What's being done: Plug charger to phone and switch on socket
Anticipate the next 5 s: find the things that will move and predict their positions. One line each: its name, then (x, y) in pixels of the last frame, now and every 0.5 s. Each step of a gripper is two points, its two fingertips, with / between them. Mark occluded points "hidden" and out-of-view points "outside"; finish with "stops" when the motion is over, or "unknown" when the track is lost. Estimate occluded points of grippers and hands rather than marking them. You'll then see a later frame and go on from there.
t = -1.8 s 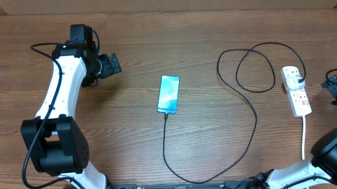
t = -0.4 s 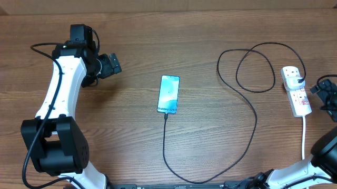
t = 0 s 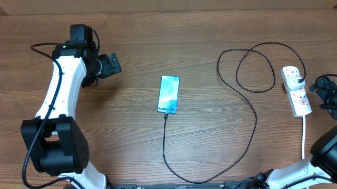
robot's right gripper: (313, 88)/(330, 108) (310, 88)/(327, 107) (309, 88)/(327, 106) (306, 91)/(323, 109) (305, 91)/(322, 109) (305, 88)/(322, 106) (305, 89)/(322, 107) (305, 89)/(322, 107) (305, 89)/(323, 107) (310, 88)/(327, 106) (308, 90)/(326, 108)

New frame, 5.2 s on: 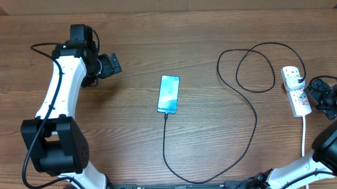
robot's right gripper: (308, 90)/(325, 108) (310, 88)/(327, 106) (305, 89)/(322, 107) (306, 88)/(323, 106) (306, 89)/(323, 107) (305, 90)/(321, 108) (304, 90)/(320, 108) (302, 90)/(319, 109) (299, 92)/(316, 110) (303, 90)/(317, 106) (310, 88)/(326, 105)

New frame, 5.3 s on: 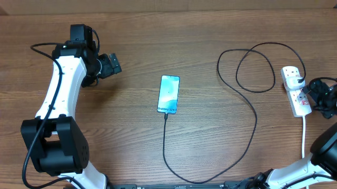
robot's right gripper: (305, 89)/(321, 106) (305, 89)/(321, 106) (305, 89)/(321, 106) (305, 89)/(321, 107) (303, 90)/(320, 108) (302, 91)/(318, 109) (300, 93)/(317, 111) (291, 87)/(310, 105) (269, 89)/(290, 103) (261, 90)/(282, 102) (261, 85)/(282, 97)

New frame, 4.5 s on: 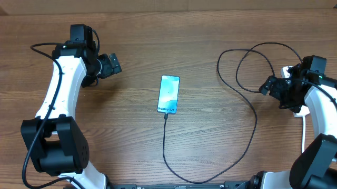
robot's left gripper: (95, 80)/(118, 70) (95, 80)/(118, 70) (95, 80)/(118, 70) (95, 80)/(118, 70) (97, 80)/(120, 70) (92, 67)/(118, 57) (83, 69)/(111, 59) (94, 118)/(120, 109) (96, 126)/(121, 118) (99, 93)/(125, 93) (104, 102)/(130, 106)

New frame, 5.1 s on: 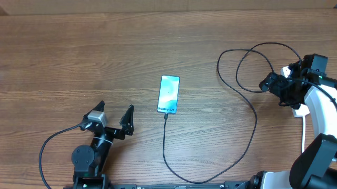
robot's left gripper: (104, 102)/(129, 106) (106, 110)/(130, 113) (101, 109)/(128, 114) (92, 110)/(120, 111) stops

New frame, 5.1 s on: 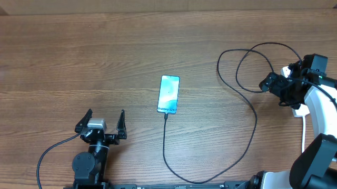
robot's right gripper: (261, 85)/(282, 97) (264, 82)/(286, 94) (258, 98)/(280, 110) (259, 97)/(281, 110) (240, 88)/(263, 90) (232, 100)/(255, 100) (231, 106)/(253, 106) (229, 110)/(251, 108) (228, 112)/(250, 109) (228, 114)/(250, 109) (228, 115)/(250, 111)

